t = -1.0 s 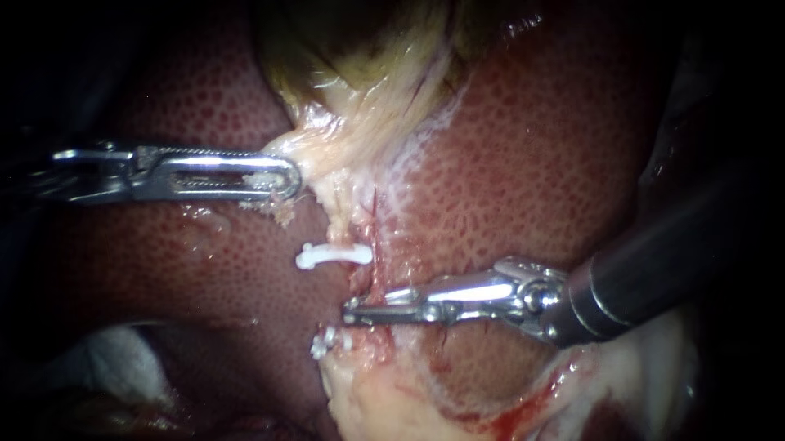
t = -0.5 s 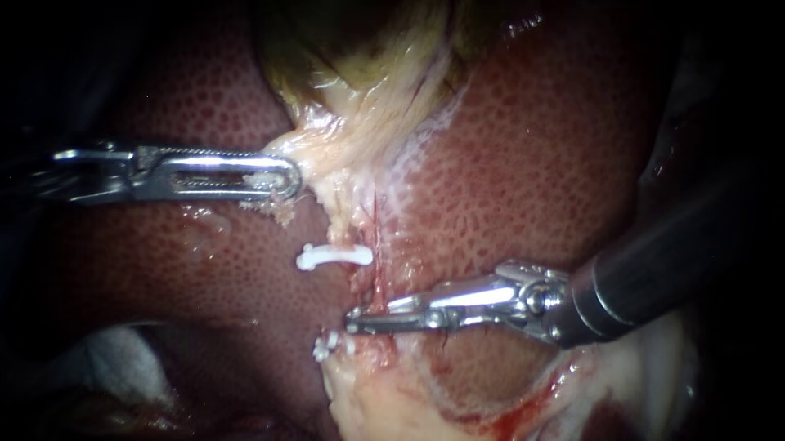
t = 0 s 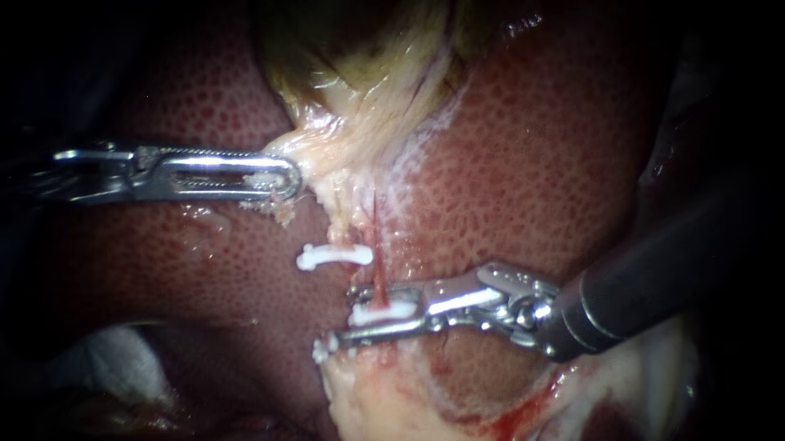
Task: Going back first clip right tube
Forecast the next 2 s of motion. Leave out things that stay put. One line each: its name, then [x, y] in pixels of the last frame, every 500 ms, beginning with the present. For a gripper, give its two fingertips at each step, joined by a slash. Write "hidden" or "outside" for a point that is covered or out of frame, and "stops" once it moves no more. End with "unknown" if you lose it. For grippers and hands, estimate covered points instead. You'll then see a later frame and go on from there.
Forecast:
white surgical clip: [383, 314] [384, 311] [385, 310] [391, 307] [400, 311]
white surgical clip: [335, 256] [335, 256] [335, 256] [352, 255] [371, 258]
left gripper: [298, 173]/[302, 184] [298, 173]/[302, 184] [299, 175]/[303, 186] [318, 178]/[321, 189] [362, 191]/[364, 201]
right gripper: [350, 295]/[334, 339] [395, 278]/[372, 318] [456, 227]/[461, 289] [469, 217]/[472, 284] [477, 209]/[481, 279]

